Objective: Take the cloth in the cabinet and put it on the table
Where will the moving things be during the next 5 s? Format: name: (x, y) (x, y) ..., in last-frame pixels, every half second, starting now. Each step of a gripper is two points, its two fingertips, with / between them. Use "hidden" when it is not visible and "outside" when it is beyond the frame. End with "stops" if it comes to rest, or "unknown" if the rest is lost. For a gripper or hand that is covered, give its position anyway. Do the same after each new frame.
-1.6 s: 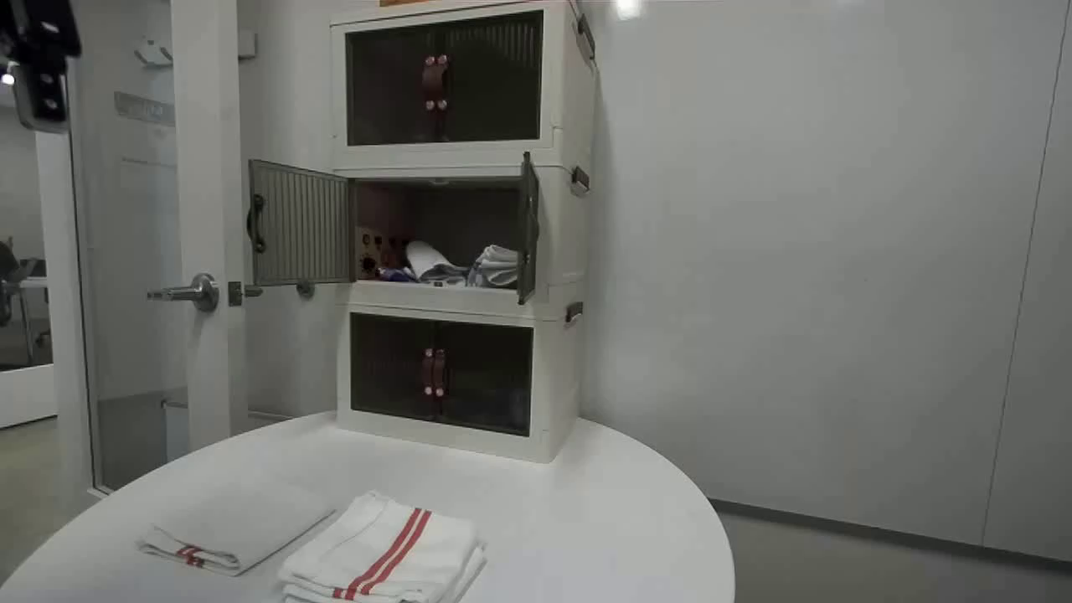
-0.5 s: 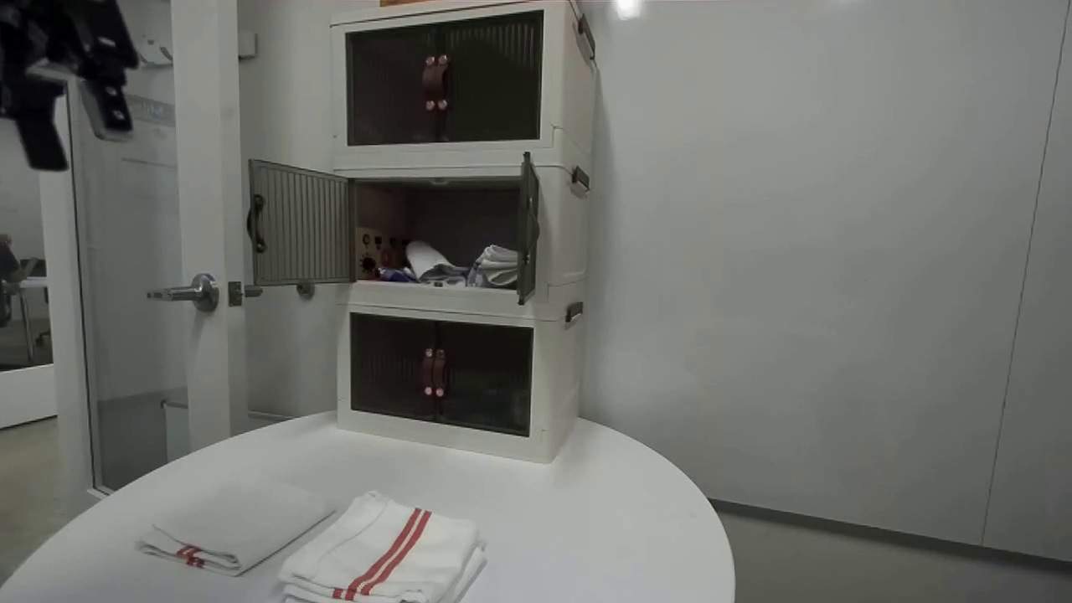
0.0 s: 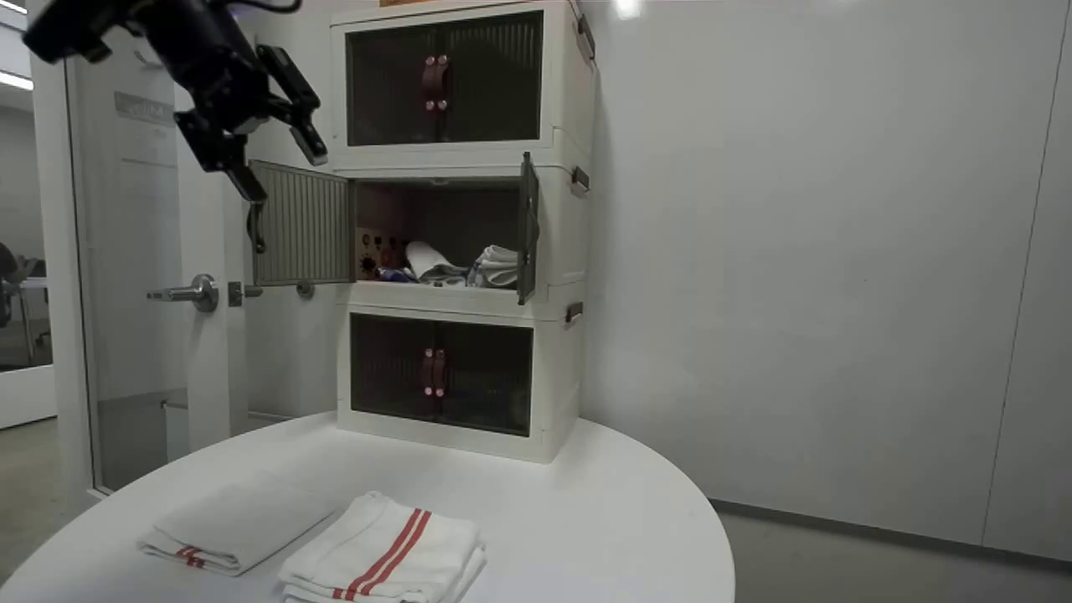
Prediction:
gripper: (321, 164)/(265, 199) (405, 182)/(356, 214) (442, 221)/(401, 251) (462, 230)/(427, 261) (464, 230)/(430, 261) (465, 232)/(429, 263) (477, 226)/(445, 259) (497, 236)/(466, 269) (503, 238)/(477, 273) (506, 251)/(482, 285) (506, 267)/(497, 282)

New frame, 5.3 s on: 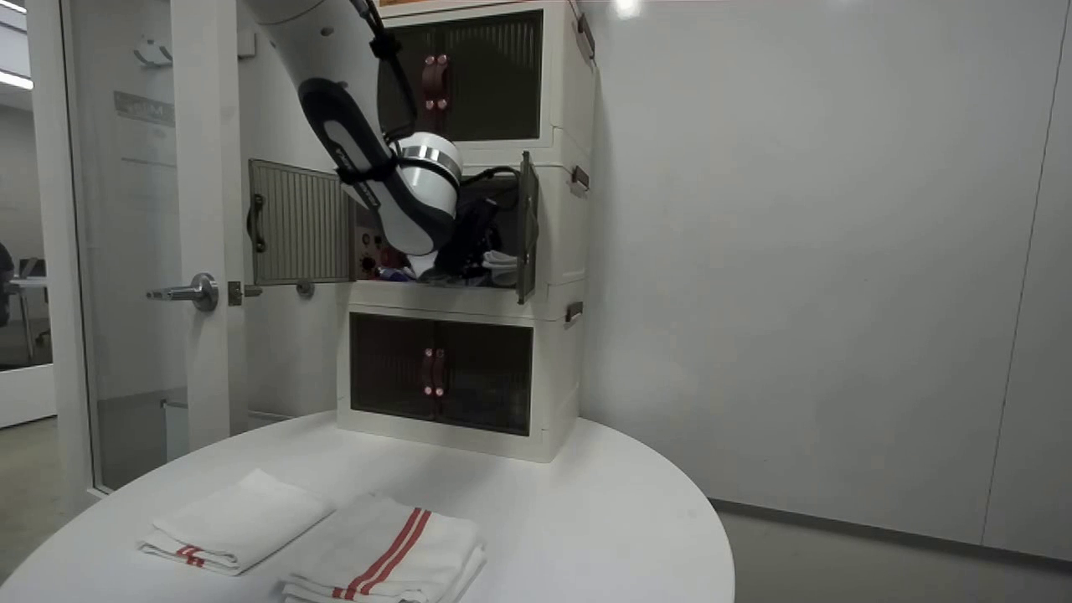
white towel with blue stripes: (499, 268) (499, 263) (493, 267) (484, 275) (464, 301) (430, 332) (407, 352) (397, 372) (396, 406) (425, 435) (450, 465)
gripper: (504, 268)/(502, 272) (500, 262)/(497, 265) (492, 268)/(488, 270) (477, 271)/(472, 272) (453, 294)/(449, 295) (423, 322)/(418, 322) (409, 328)/(404, 328) (401, 349)/(395, 348) (402, 380)/(397, 379) (437, 407)/(430, 406) (454, 436)/(447, 435)

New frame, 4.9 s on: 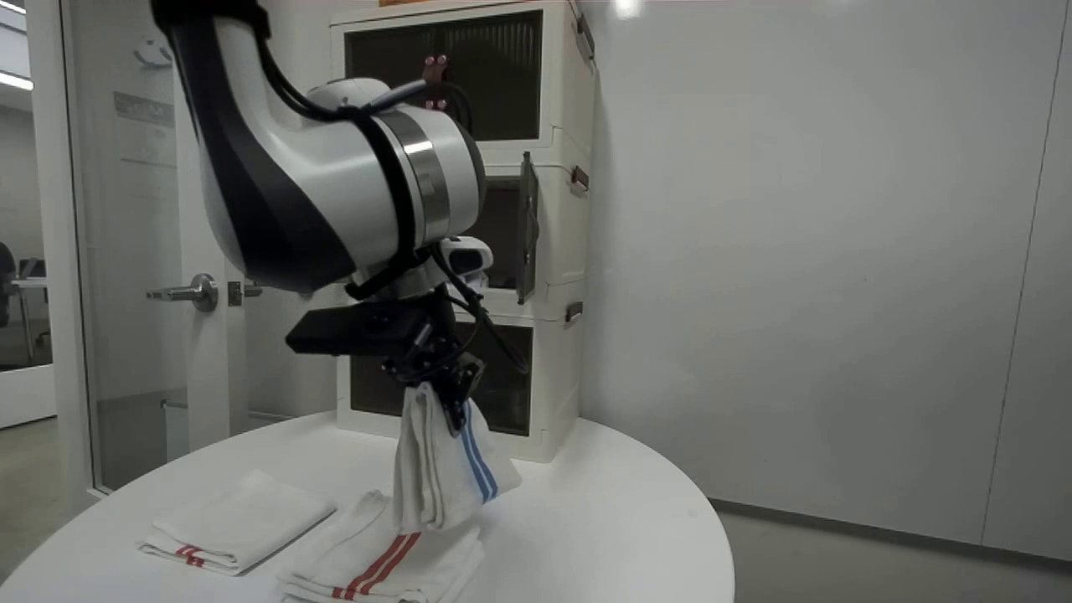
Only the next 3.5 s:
white towel with blue stripes: (451, 462) (443, 482) (433, 498) (417, 507) stops
gripper: (454, 431)/(448, 430) (454, 479)/(448, 479) (434, 454)/(418, 456) (438, 429)/(389, 434) (443, 374)/(387, 376) (418, 311)/(363, 317) (392, 228)/(339, 231) (398, 173)/(348, 177)

